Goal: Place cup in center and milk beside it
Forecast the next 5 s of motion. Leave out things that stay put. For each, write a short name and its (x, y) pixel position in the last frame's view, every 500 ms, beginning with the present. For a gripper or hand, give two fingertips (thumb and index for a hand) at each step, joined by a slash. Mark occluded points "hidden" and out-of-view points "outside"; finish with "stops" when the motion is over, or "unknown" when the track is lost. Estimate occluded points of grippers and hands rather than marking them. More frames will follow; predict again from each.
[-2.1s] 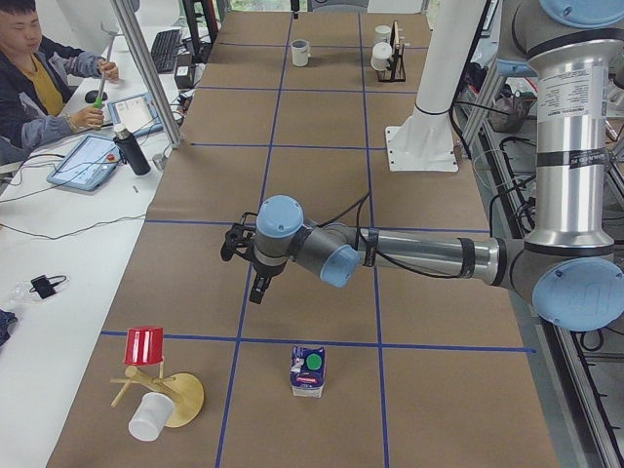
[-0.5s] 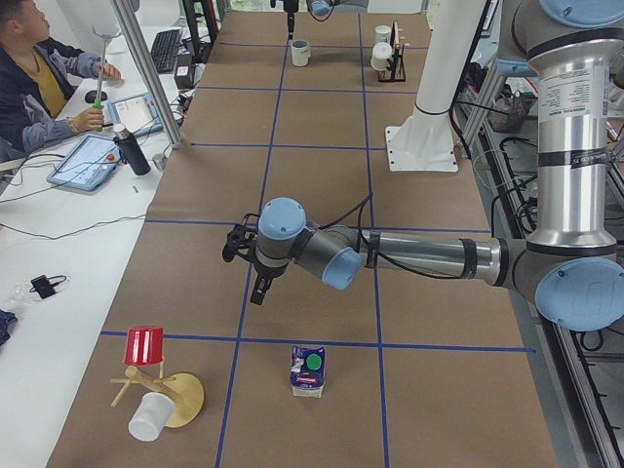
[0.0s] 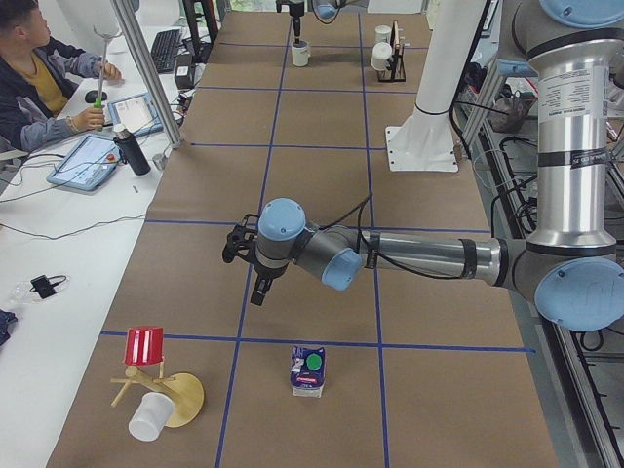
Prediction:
white mug with handle: (300, 53) (300, 54) (299, 56) (287, 75) (275, 95) (266, 120) (263, 133) stops
left gripper: (255, 305)/(259, 295) (255, 305)/(259, 295) (256, 305)/(259, 295) (257, 304)/(260, 294) (258, 304)/(262, 294) (261, 306)/(265, 296) (261, 316)/(266, 306) (260, 334)/(265, 323) (275, 360)/(280, 348) (298, 386)/(303, 373) (306, 393)/(308, 379)
right gripper: (297, 44)/(297, 40) (298, 46)/(298, 42) (297, 49)/(297, 46) (285, 67)/(286, 64) (274, 87)/(275, 83) (265, 111)/(266, 107) (259, 114)/(263, 110) (257, 98)/(265, 91) (258, 87)/(268, 80) (261, 81)/(270, 74) (262, 84)/(272, 76)
hand (person's left) on the right: (105, 64)/(105, 71) (104, 64)/(103, 70) (103, 63)/(101, 69) (104, 64)/(101, 70) (103, 65)/(99, 71) (98, 66)/(94, 72) stops

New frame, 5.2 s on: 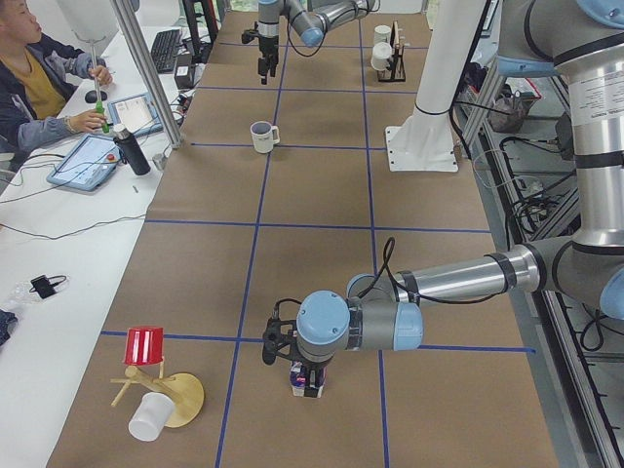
blue milk carton with green cap: (308, 371) (308, 371) (306, 368) (273, 320) (241, 273) (246, 203) (255, 147) (260, 144) (264, 140) stops
left gripper: (310, 397)/(311, 382) (308, 390)/(309, 379) (303, 380)/(304, 371) (266, 324)/(268, 315) (229, 268)/(232, 260) (235, 194)/(238, 188) (245, 136)/(247, 131) (253, 132)/(254, 127) (259, 130)/(260, 125) (250, 170)/(249, 164) (241, 209)/(239, 201)
right gripper: (263, 85)/(273, 77) (264, 86)/(274, 78) (266, 86)/(275, 78) (273, 73)/(281, 67) (280, 61)/(287, 55) (286, 53)/(290, 48) (290, 48)/(292, 43) stops

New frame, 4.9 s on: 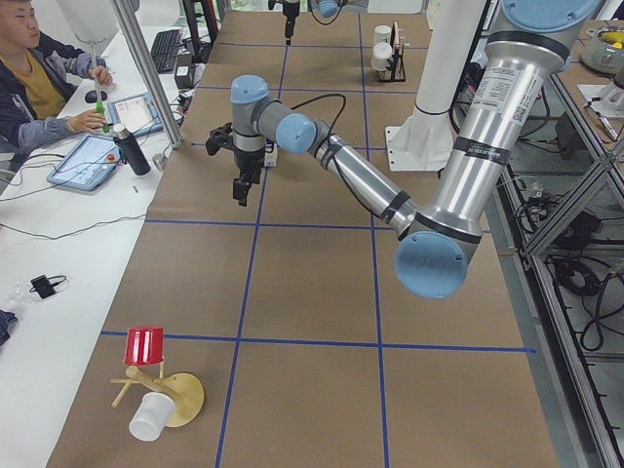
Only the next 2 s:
left gripper: (242, 206)/(240, 198) (238, 233)/(236, 225) (235, 260)/(232, 252) (233, 273)/(231, 264) (234, 273)/(231, 264)
right gripper: (288, 45)/(290, 41) (286, 33)/(288, 29) (284, 20)/(286, 17) (283, 15)/(284, 12) (283, 15)/(284, 12)

